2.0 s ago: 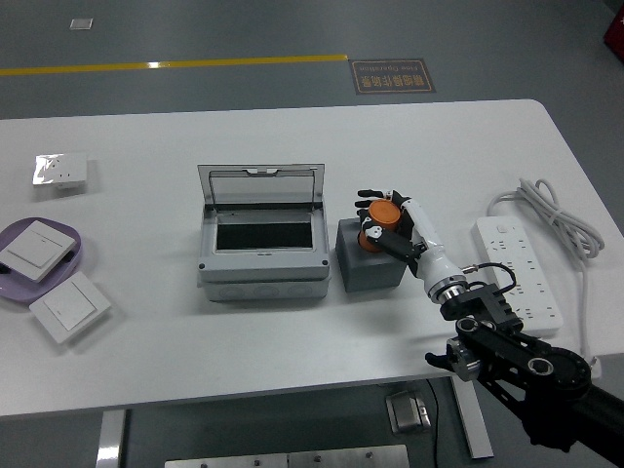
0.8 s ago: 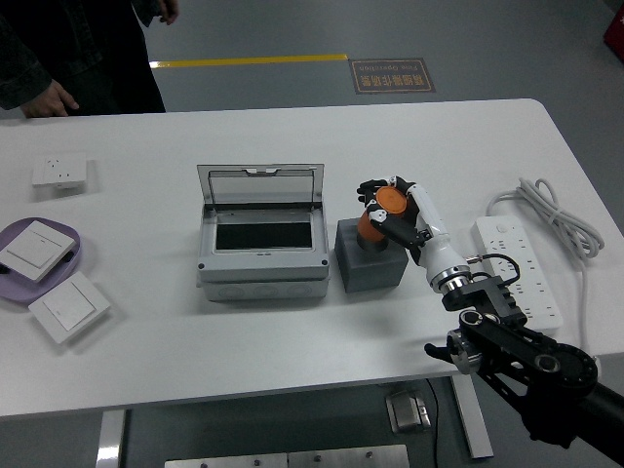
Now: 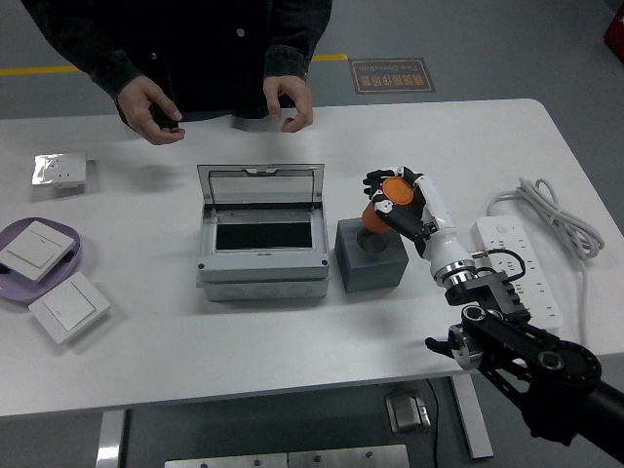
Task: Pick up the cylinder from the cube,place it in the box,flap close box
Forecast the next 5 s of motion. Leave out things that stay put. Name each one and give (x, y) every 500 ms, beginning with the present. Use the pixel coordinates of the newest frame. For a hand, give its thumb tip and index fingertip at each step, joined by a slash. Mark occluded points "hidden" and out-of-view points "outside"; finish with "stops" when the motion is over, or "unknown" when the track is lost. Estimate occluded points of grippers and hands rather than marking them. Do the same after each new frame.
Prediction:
orange cylinder: (386, 205) (395, 202) (359, 180) (324, 179) (302, 190) (287, 201) (275, 214) (268, 223) (262, 226) stops
white and black robot hand: (373, 183)/(366, 176) (370, 173)/(363, 163) (322, 165)/(314, 158) (283, 174)/(274, 168) (264, 190)/(256, 185) (251, 204)/(245, 200) (240, 220)/(235, 214) (234, 229)/(229, 223) (228, 232)/(223, 226) (224, 231)/(218, 226) (226, 233)/(217, 225)
human hand on the left: (180, 117)/(184, 134) (227, 149)/(197, 198) (231, 158)/(200, 208) (234, 161)/(202, 214) stops
human hand on the right: (276, 121)/(286, 130) (300, 164)/(337, 209) (294, 160)/(332, 204) (290, 159)/(330, 204) (290, 159)/(330, 205) stops

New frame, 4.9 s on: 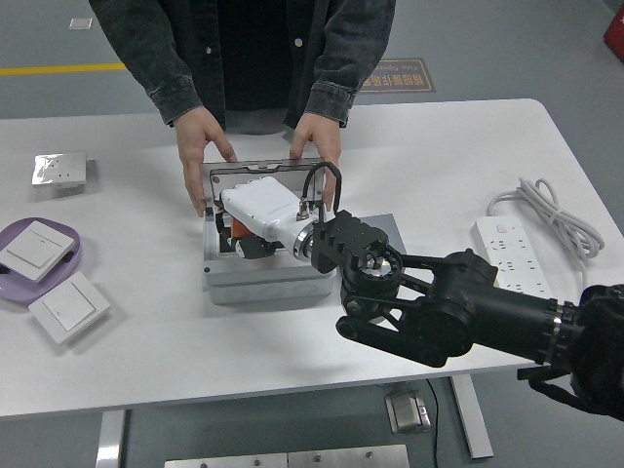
orange cylinder: (259, 225) (256, 226) (272, 235) (285, 239) stops
transparent box lid: (262, 184) (262, 184) (262, 184) (262, 184) (262, 184) (262, 185) (262, 190) (264, 212) (267, 229) stops
white and black robot hand: (225, 231)/(219, 226) (227, 243)/(210, 218) (217, 248)/(207, 218) (206, 224)/(203, 188) (215, 172)/(221, 140) (235, 158)/(245, 137) (234, 183)/(242, 163) (225, 215)/(231, 194) (235, 225)/(242, 205) (259, 188)/(265, 170) (333, 122)/(342, 105)
human hand on the left: (235, 161)/(202, 214) (235, 161)/(202, 214) (235, 161)/(202, 215) (235, 161)/(202, 215) (235, 161)/(202, 215) (236, 160)/(202, 215) (235, 161)/(202, 216) (228, 160)/(203, 208) (201, 127)/(190, 163) (137, 90)/(127, 101) outside
human hand on the right: (293, 159)/(328, 209) (293, 159)/(328, 209) (294, 159)/(328, 209) (294, 159)/(328, 209) (294, 159)/(328, 209) (295, 159)/(328, 209) (296, 160)/(329, 207) (300, 163)/(334, 197) (303, 162)/(327, 190) outside outside

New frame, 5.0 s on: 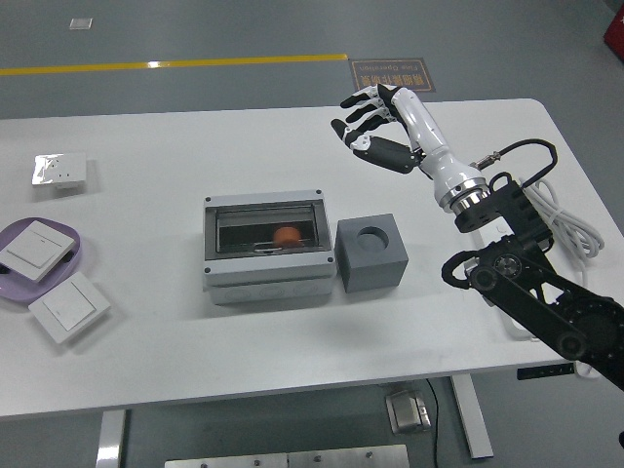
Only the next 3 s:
white and black robot hand: (333, 122)/(342, 105) (393, 124)/(402, 113) (408, 134)/(419, 119) (409, 144)/(423, 125) (407, 148)/(420, 127) (417, 145)/(433, 121) (420, 142)/(438, 115)

